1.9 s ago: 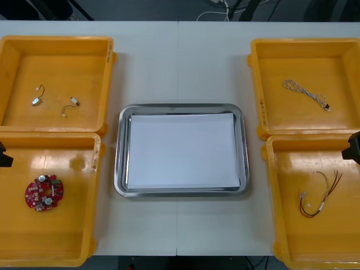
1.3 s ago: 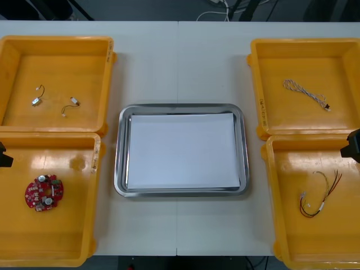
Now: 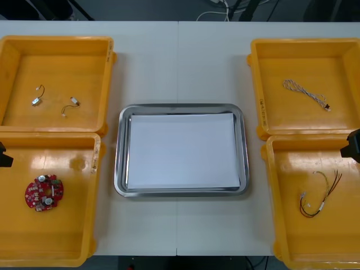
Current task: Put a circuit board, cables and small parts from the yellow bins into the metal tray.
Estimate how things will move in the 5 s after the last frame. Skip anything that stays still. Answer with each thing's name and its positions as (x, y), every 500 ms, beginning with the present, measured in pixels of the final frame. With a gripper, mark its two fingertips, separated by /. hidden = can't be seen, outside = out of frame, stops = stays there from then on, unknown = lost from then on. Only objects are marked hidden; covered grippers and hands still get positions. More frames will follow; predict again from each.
robot's left gripper: (12, 163)/outside (12, 163)/outside (12, 163)/outside (12, 163)/outside (12, 163)/outside (12, 163)/outside (12, 167)/outside (14, 169)/outside (16, 172)/outside (32, 170)/(17, 159) (41, 173)/(34, 155)
robot's right gripper: (341, 154)/outside (341, 154)/outside (341, 154)/outside (341, 154)/outside (341, 154)/outside (341, 154)/outside (341, 154)/outside (341, 152)/outside (337, 162)/(358, 162) (332, 179)/(352, 181) (328, 191)/(348, 195)

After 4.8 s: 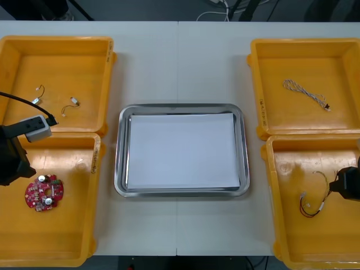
round red circuit board: (44, 193) (44, 193) (44, 193) (44, 193) (44, 193) (44, 193) (44, 193) (44, 194) (45, 195) (45, 196) (33, 195)
red, black and yellow wire harness: (321, 195) (321, 195) (321, 195) (321, 195) (321, 195) (320, 195) (319, 199) (327, 194) (335, 174) (338, 158) (346, 150)
robot's left gripper: (35, 173)/(26, 156) (47, 175)/(40, 157) (47, 171)/(39, 154) (49, 176)/(40, 160) (52, 184)/(45, 167) (56, 188)/(50, 171) (60, 188)/(53, 172) (59, 191)/(53, 175) (57, 184)/(56, 181) (57, 184)/(56, 181) (42, 188)/(41, 186)
robot's right gripper: (330, 188)/(350, 192) (325, 194)/(344, 202) (315, 195)/(334, 205) (310, 197)/(327, 209) (307, 201)/(324, 213) (307, 203)/(322, 214) (313, 208)/(314, 209) (330, 210)/(330, 210) (339, 180)/(340, 180) (342, 170)/(342, 170) (355, 159)/(356, 159)

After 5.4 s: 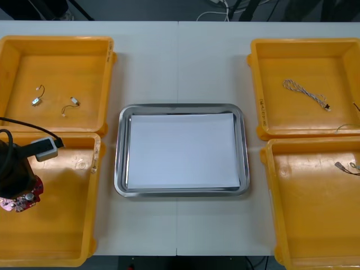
round red circuit board: (20, 192) (28, 169) (61, 153) (95, 145) (115, 154) (132, 167) (134, 170) (141, 172) (144, 172) stops
red, black and yellow wire harness: (355, 145) (338, 133) (315, 138) (293, 144) (286, 145) (282, 146) (282, 146) (283, 145) (285, 145) stops
robot's left gripper: (33, 178)/(32, 176) (40, 156)/(39, 154) (68, 135)/(67, 132) (104, 126)/(103, 124) (131, 137)/(129, 135) (137, 149)/(135, 147) (138, 155)/(137, 153) (147, 157)/(146, 155) (149, 157)/(147, 155) stops
robot's right gripper: outside (352, 143)/(352, 143) (325, 145)/(325, 145) (307, 146)/(307, 146) (298, 147)/(298, 147) (297, 147)/(297, 147) (297, 146)/(297, 146) (298, 146)/(298, 145) (300, 146)/(300, 145) stops

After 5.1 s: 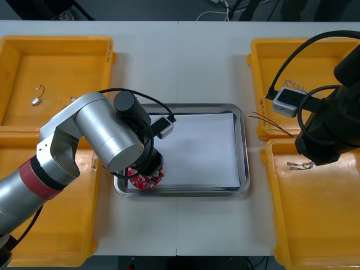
red, black and yellow wire harness: (286, 143) (287, 143) (273, 146) (249, 150) (226, 157) (211, 167) (202, 168) (199, 169) stops
robot's left gripper: (150, 158)/(148, 157) (156, 163)/(144, 151) (154, 163)/(142, 152) (143, 151)/(129, 140) (129, 128)/(113, 118) (104, 103)/(87, 97) (69, 92)/(52, 85) (47, 86)/(28, 81) (44, 84)/(27, 77) (44, 87)/(28, 81) (46, 95)/(30, 90)
robot's right gripper: (301, 144)/(301, 144) (301, 143)/(301, 143) (299, 144)/(300, 143) (271, 146)/(271, 146) (241, 158)/(241, 158) (229, 159)/(229, 158) (217, 158)/(217, 157) (212, 167)/(212, 167) (211, 166)/(211, 165) (213, 175)/(209, 157) (224, 176)/(221, 157)

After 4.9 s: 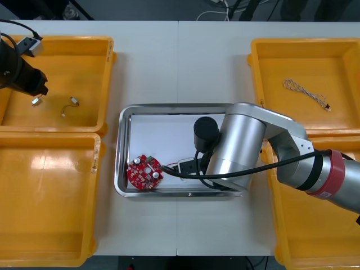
small silver part with short wire: (38, 97) (38, 97) (38, 97) (38, 97) hidden (40, 97) (41, 97) (44, 91) (48, 82) (52, 74) hidden
robot's left gripper: (46, 93)/(29, 87) (47, 99)/(31, 94) (48, 100)/(32, 95) (48, 99)/(33, 92) (48, 105)/(33, 98) (44, 104)/(39, 102) (44, 104)/(41, 102) (45, 103)/(42, 102) (36, 93)/(33, 91) (48, 86)/(44, 84) (91, 83)/(87, 82)
robot's right gripper: (221, 176)/(217, 158) (223, 149)/(224, 130) (249, 115)/(254, 95) (291, 92)/(301, 75) (318, 86)/(333, 73) (329, 98)/(345, 87) (343, 94)/outside (341, 93)/outside (337, 91)/(357, 91) (331, 84)/(350, 84) (327, 83)/(345, 81)

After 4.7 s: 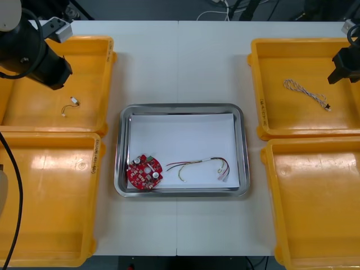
small silver part with short wire: (60, 71) hidden hidden hidden hidden hidden hidden (147, 128) stops
twisted grey-white cable bundle: (307, 94) (307, 94) (307, 94) (307, 94) (307, 94) (307, 94) (307, 94) (307, 92) (309, 87) (318, 81) (324, 73)
robot's left gripper: (62, 82)/(58, 81) (111, 90)/(107, 89) (135, 109)/(132, 108) (141, 116)/(137, 115) (146, 127)/(142, 127) (150, 131)/(142, 130) (153, 131)/(137, 128) (148, 128)/(131, 125) (126, 114)/(107, 112) (95, 102)/(77, 99) (87, 98)/(69, 97)
robot's right gripper: (329, 83)/(348, 82) (326, 86)/(343, 83) (330, 84)/(345, 76) (330, 90)/(341, 79) (317, 90)/(327, 80) (306, 98)/(317, 89) (303, 100)/(313, 92) (308, 95)/(308, 95) (314, 85)/(314, 85) (324, 79)/(324, 79) (347, 66)/(347, 66)

